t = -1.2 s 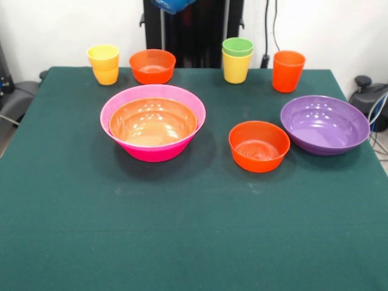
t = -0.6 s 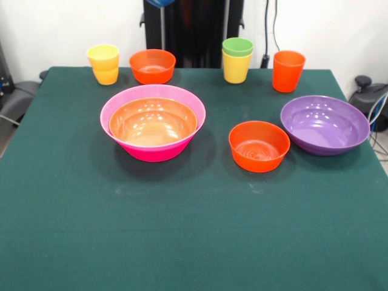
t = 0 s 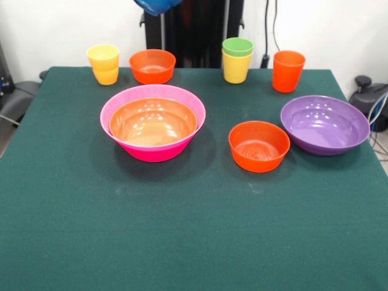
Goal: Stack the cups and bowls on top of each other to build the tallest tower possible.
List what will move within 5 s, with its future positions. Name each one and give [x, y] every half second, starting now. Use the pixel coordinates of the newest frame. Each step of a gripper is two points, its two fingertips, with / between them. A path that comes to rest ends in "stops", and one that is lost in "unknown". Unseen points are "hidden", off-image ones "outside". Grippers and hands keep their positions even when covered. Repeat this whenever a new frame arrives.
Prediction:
small blue bowl: [158, 0] [150, 6] [137, 14] [129, 24] [129, 42] [125, 57] [119, 66] [117, 74] [115, 78] [130, 74] [149, 65]
gripper: outside outside outside outside [112, 16]/[112, 16] [108, 32]/[108, 32] [102, 42]/[102, 42] [100, 51]/[100, 51] [93, 56]/[93, 56] [112, 50]/[112, 50] [131, 42]/[131, 42]

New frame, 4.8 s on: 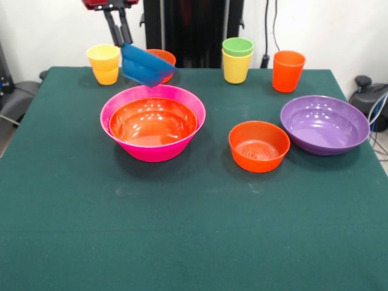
small blue bowl: [147, 66] [153, 63] [155, 65] [156, 66] [155, 67] [155, 119] [153, 121] [150, 122] stops
gripper: [126, 44]/[126, 44] [132, 41]/[132, 41] [134, 43]/[134, 43] [135, 44]/[135, 44] [136, 44]/[133, 45] [146, 42]/[124, 47] [146, 42]/[124, 47] [147, 42]/[125, 47] [172, 10]/[153, 13] outside outside

